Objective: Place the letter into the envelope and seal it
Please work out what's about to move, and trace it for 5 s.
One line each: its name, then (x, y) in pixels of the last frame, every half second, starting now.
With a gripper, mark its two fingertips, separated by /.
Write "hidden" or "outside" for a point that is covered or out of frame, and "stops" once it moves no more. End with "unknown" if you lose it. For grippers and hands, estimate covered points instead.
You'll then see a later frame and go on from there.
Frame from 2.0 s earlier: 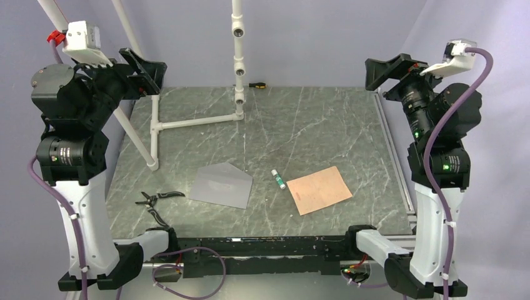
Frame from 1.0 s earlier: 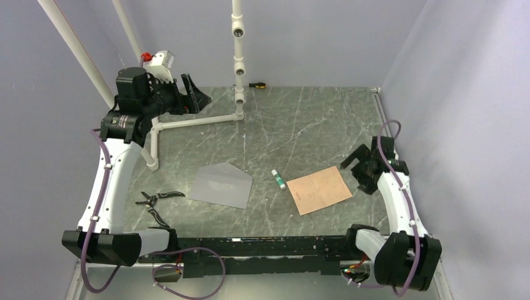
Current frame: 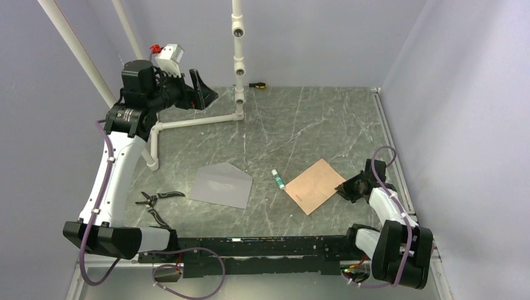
tan paper letter: (316, 186) (316, 184) (316, 175) (324, 164) (329, 143) (329, 126) (325, 116) (316, 112) (311, 109) (306, 108) (309, 102)
robot's left gripper: (196, 91)/(217, 94) (230, 112)/(245, 111) (274, 147)/(287, 142) (285, 145)/(297, 139) (287, 133)/(299, 126) (298, 109)/(305, 99) (314, 110)/(319, 100) (317, 99)/(317, 98) (313, 95)/(313, 95) (308, 93)/(308, 93) (285, 105)/(287, 103)
robot's right gripper: (337, 188)/(338, 190) (338, 182)/(338, 182) (338, 169)/(338, 169) (342, 155)/(342, 155) (345, 135)/(345, 135) (349, 115)/(349, 115) (347, 107)/(347, 107) (344, 106)/(344, 106) (338, 105)/(344, 113) (335, 91)/(337, 92) (337, 80)/(337, 80)

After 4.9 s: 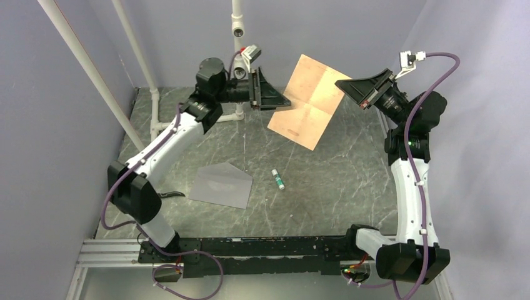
tan paper letter: (309, 102) (309, 99) (306, 102) (291, 98) (282, 95) (278, 95) (276, 96) (287, 88) (294, 78) (288, 85) (283, 113)
robot's left gripper: (289, 105)/(291, 103) (285, 106)/(286, 105) (285, 104)/(285, 104) (276, 86)/(276, 86) (274, 85)/(274, 85) (274, 85)/(274, 85) (272, 88)/(272, 88) (261, 99)/(267, 99) (279, 101)/(283, 100) (280, 90)/(280, 90) (275, 115)/(275, 115)
robot's right gripper: (337, 81)/(337, 81) (338, 78)/(338, 78) (333, 91)/(334, 85) (319, 116)/(323, 102) (300, 100)/(307, 100) (284, 95)/(288, 97) (284, 91)/(284, 92) (294, 89)/(294, 89) (303, 74)/(303, 74) (298, 81)/(298, 81) (294, 102)/(306, 104)

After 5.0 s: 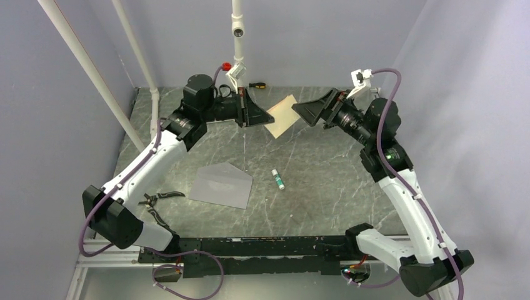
tan paper letter: (282, 116) (268, 144) (261, 147) (260, 133) (258, 115) (257, 96) (257, 91) (263, 107) (266, 139) (253, 156) (250, 163)
robot's left gripper: (274, 119)/(274, 119) (258, 143)/(258, 143) (250, 145)/(250, 153) (241, 103)/(254, 120) (254, 88)/(257, 97) (253, 87)/(253, 87) (254, 95)/(254, 95) (255, 97)/(257, 105) (208, 165)/(222, 162) (194, 209)/(210, 199) (203, 191)/(215, 181)
robot's right gripper: (293, 105)/(307, 104) (270, 144)/(274, 122) (262, 145)/(262, 145) (268, 118)/(268, 118) (273, 83)/(273, 83) (270, 86)/(271, 81) (266, 96)/(266, 89) (265, 97)/(265, 97) (268, 136)/(268, 136) (252, 157)/(252, 157) (249, 162)/(249, 162)

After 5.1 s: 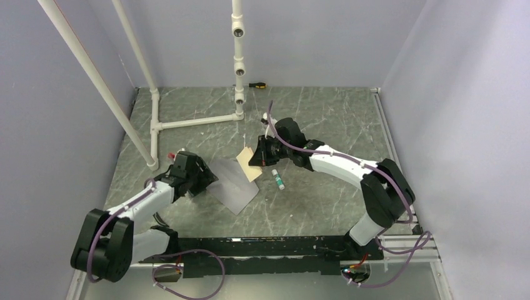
tan paper letter: (249, 164) (248, 170) (248, 175) (246, 181) (243, 185) (242, 186) (239, 186) hidden hidden hidden hidden
robot's left gripper: (204, 188)/(216, 179) (212, 180)/(224, 173) (210, 199)/(217, 194) (220, 201)/(225, 195) (219, 199)/(219, 199) (216, 199)/(216, 199) (218, 200)/(219, 199) (219, 202)/(225, 196) (202, 197)/(217, 185) (205, 176)/(221, 167) (208, 167)/(225, 159)
robot's right gripper: (249, 163)/(249, 163) (247, 169)/(247, 169) (250, 174)/(250, 174) (247, 182)/(247, 182) (238, 185)/(243, 186) (242, 185)/(252, 185) (235, 187)/(244, 187) (231, 188)/(241, 189) (243, 165)/(254, 163) (283, 163)/(294, 164) (275, 182)/(286, 180)

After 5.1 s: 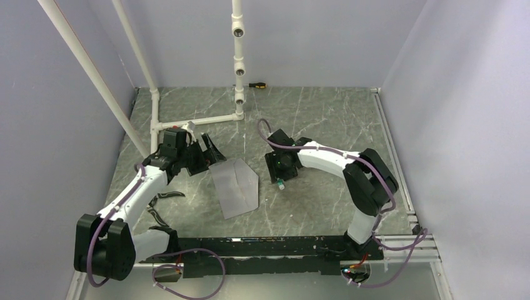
green and white glue stick: (278, 180) (278, 180) (268, 156) (257, 129) (254, 133) (253, 142) (249, 146) (248, 150) (247, 154) (243, 162) (243, 158)
white glue cap: hidden hidden hidden (259, 119) (257, 123) (257, 133) (255, 139) (255, 145) (255, 149) (250, 157) (250, 153)
robot's left gripper: (208, 167)/(225, 159) (207, 161)/(224, 153) (223, 157)/(235, 151) (254, 138)/(260, 136) (263, 134)/(264, 133) (259, 144)/(260, 145) (255, 149)/(255, 152) (253, 153)/(253, 156) (252, 156)/(253, 160) (246, 167)/(247, 170) (249, 160)/(249, 163)
robot's right gripper: (273, 182)/(284, 179) (274, 176)/(280, 174) (272, 159)/(276, 159) (257, 121)/(259, 123) (254, 123)/(256, 125) (258, 129)/(265, 134) (255, 139)/(259, 140) (250, 143)/(253, 144) (266, 129)/(268, 130) (259, 139)/(265, 139) (248, 156)/(255, 155)

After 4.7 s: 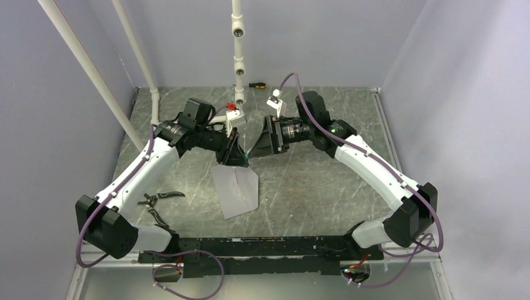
green and white glue stick: (242, 158) (243, 157) (243, 157) (245, 159) (242, 162) (241, 161) (239, 155) (238, 152) (238, 151) (238, 145) (241, 132)
white glue cap: (249, 153) (251, 152) (251, 152) (253, 154) (260, 145) (267, 140) (287, 153) (296, 164) (296, 169) stops
robot's left gripper: (248, 162)/(248, 164) (250, 160)/(250, 163) (250, 160)/(250, 162) (251, 163)/(251, 166) (253, 166)/(252, 169) (245, 163)/(245, 166) (243, 157)/(244, 160) (243, 154)/(245, 157) (243, 154)/(244, 156) (242, 149)/(244, 152) (247, 133)/(249, 135)
robot's right gripper: (249, 155)/(255, 154) (247, 154)/(252, 154) (248, 151)/(250, 151) (253, 154)/(253, 154) (257, 159)/(258, 157) (261, 138)/(262, 138) (285, 151)/(290, 151) (295, 166)/(299, 166) (294, 170)/(300, 169) (290, 166)/(306, 164) (268, 127)/(280, 125)

